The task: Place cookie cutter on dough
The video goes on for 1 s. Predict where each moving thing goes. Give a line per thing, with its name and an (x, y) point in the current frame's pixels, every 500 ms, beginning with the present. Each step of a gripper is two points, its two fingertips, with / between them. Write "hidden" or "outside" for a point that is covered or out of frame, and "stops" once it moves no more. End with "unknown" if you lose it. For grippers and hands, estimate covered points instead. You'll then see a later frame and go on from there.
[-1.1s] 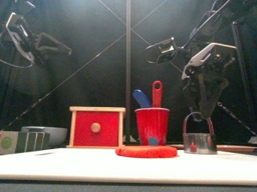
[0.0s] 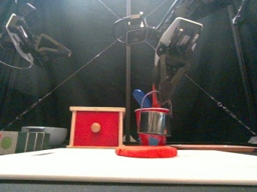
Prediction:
metal cookie cutter with handle: (155, 117) (147, 121) (149, 123)
right gripper: (163, 103)/(159, 103) (155, 106)/(152, 107) (156, 107)/(153, 108)

